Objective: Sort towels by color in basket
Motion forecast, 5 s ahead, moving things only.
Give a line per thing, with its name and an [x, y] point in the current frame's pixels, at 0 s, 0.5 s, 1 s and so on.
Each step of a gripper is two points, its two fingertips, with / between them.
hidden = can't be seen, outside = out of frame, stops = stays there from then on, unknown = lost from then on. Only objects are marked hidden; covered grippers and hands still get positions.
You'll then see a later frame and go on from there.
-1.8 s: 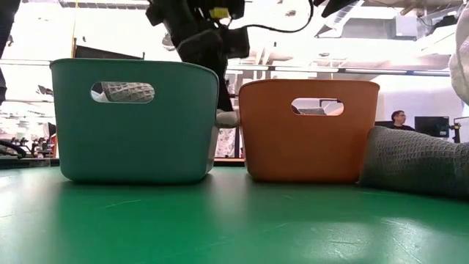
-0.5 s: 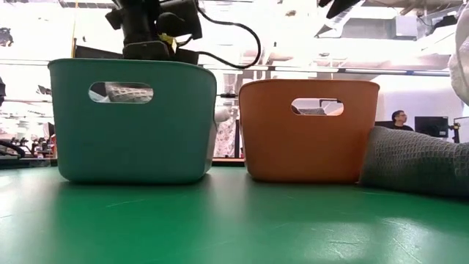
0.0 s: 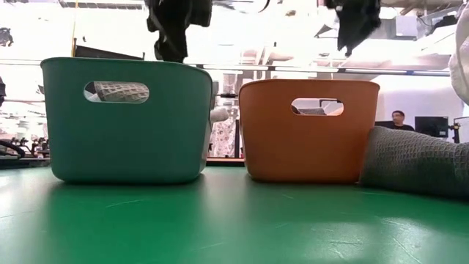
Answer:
dark gray checked towel: [326, 135] [326, 135] [326, 135] [324, 133] [331, 115] [344, 80] [364, 41] [406, 86] [401, 106] [396, 127] [387, 134]
robot's left gripper: [186, 66]/[188, 45] [172, 35]/[177, 19] [156, 17]/outside [148, 17]/[156, 0] [151, 16]/[158, 0] [169, 4]/outside outside stops
robot's right gripper: [337, 53]/[346, 58] [331, 97]/[344, 98] [328, 124]/[339, 123] [340, 153]/[342, 152] [346, 115]/[346, 115] [340, 40]/[341, 41] outside [405, 56]/[406, 56] [404, 69]/[406, 75] [357, 82]/[361, 88] [359, 126]/[363, 130]

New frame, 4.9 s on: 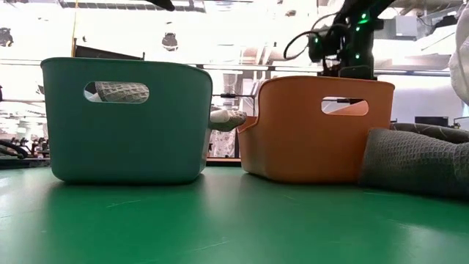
dark gray checked towel: [392, 143] [366, 99] [341, 55] [315, 11] [311, 32] [308, 50] [310, 61] [299, 89] [311, 123] [315, 126] [317, 122]
robot's right gripper: [355, 123]/[359, 125] [375, 132]/[375, 133] [355, 36]/[355, 36] outside outside outside outside [260, 32]/[260, 33] [300, 108]/[300, 109] [320, 140]/[316, 146] [315, 50]/[309, 65]

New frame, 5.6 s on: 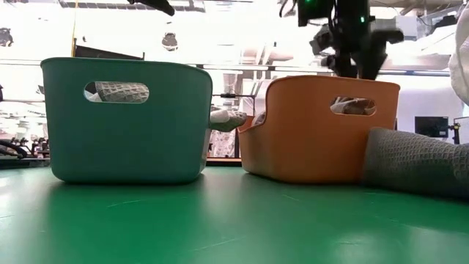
dark gray checked towel: [317, 122] [317, 120] [305, 104] [296, 94] [298, 101] [300, 108] [300, 109] [300, 109] [300, 109] [300, 111] [300, 104]
robot's left gripper: [176, 5]/outside [175, 5]/outside [176, 5]/outside [177, 4]/outside [177, 3]/outside [177, 3]/outside [179, 34]/[185, 12] [174, 49]/[184, 27] [151, 33]/[161, 9] [151, 37]/[162, 15] [151, 37]/[161, 14]
robot's right gripper: [364, 97]/[349, 99] [360, 114]/[352, 114] [329, 69]/[328, 69] [290, 50]/[291, 50] [308, 107]/[309, 108] [336, 136]/[336, 139] [340, 65]/[341, 79] [260, 15]/[258, 32] [241, 18]/[239, 36] [261, 83]/[250, 90] [260, 72]/[259, 72]

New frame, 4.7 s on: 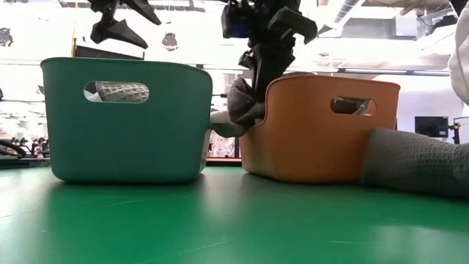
white waffle towel: [158, 120] [158, 120] [158, 120] [158, 120] [158, 120] [158, 120] [158, 120] [158, 120] [158, 122] [155, 119] [147, 119]
dark gray checked towel: [300, 112] [299, 97] [300, 101] [300, 105] [306, 110] [315, 121] [322, 122] stops
robot's left gripper: [151, 38]/[162, 16] [151, 36]/[160, 13] [153, 33]/[162, 9] [151, 36]/[160, 14] [140, 32]/[150, 10] [141, 33]/[150, 10] [153, 47]/[162, 22] [204, 82]/[210, 61] [225, 119]/[225, 115] [224, 105]/[224, 105] [151, 90]/[151, 89]
robot's right gripper: [257, 98]/[255, 99] [269, 48]/[268, 50] [327, 81]/[323, 85] [236, 5]/[238, 19] [245, 82]/[246, 87] [285, 129]/[285, 130] [290, 100]/[292, 104] [313, 22]/[317, 28] [323, 10]/[327, 16] stops

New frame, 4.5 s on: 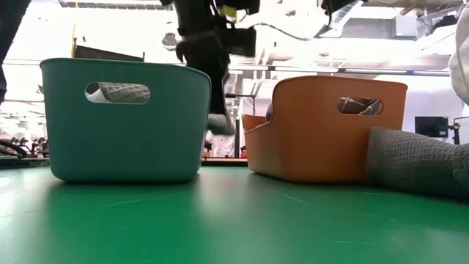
green basket: [125, 121] [122, 121] [119, 121] [117, 121] [116, 120] [115, 120] [114, 120] [110, 121] stops
white waffle towel: [155, 119] [147, 119] [140, 120] [137, 120] [137, 119] [136, 119] [132, 118] [128, 122] stops
robot's left gripper: [224, 105]/[224, 105] [151, 90]/[151, 89] [157, 135]/[155, 135] [163, 101]/[157, 89] [214, 82]/[207, 67] [197, 105]/[194, 102] [160, 94]/[160, 94] [159, 129]/[157, 127] [175, 73]/[168, 56] [177, 35]/[174, 22] [161, 10]/outside
robot's right gripper: [321, 8]/[325, 14] [321, 8]/[325, 14] [317, 14]/[321, 20] [319, 14]/[323, 20] [319, 14]/[323, 20] [320, 10]/[323, 16] [323, 10]/[326, 17] [329, 18]/[331, 25] [335, 25]/[337, 31] [310, 72]/[315, 79] [310, 75]/[317, 84]

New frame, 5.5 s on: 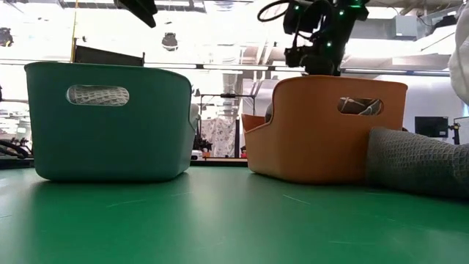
orange basket: [325, 130] [325, 130] [325, 130] [327, 131] [327, 131] [327, 131] [332, 131] [338, 132] [344, 132] stops
dark gray checked towel: [323, 122] [320, 115] [322, 125] [325, 125] [325, 125] [325, 124] [329, 125] [334, 126] [339, 127] stops
robot's left gripper: [156, 18]/[157, 5] [158, 19]/[160, 10] [165, 15]/[168, 6] [163, 11]/[166, 1] [163, 11]/[166, 1] [161, 17]/[163, 7] [158, 27]/[161, 17] [160, 27]/[162, 18] [161, 26]/[163, 17] [165, 22]/[168, 11] [163, 22]/[166, 7]
robot's right gripper: [304, 112]/[308, 114] [311, 93]/[311, 93] [328, 144]/[328, 144] [331, 132]/[331, 134] [339, 91]/[344, 103] [332, 92]/[344, 98] [305, 83]/[310, 97] [338, 150]/[337, 154] [339, 73]/[341, 87] [345, 118]/[357, 117] [332, 147]/[347, 145]

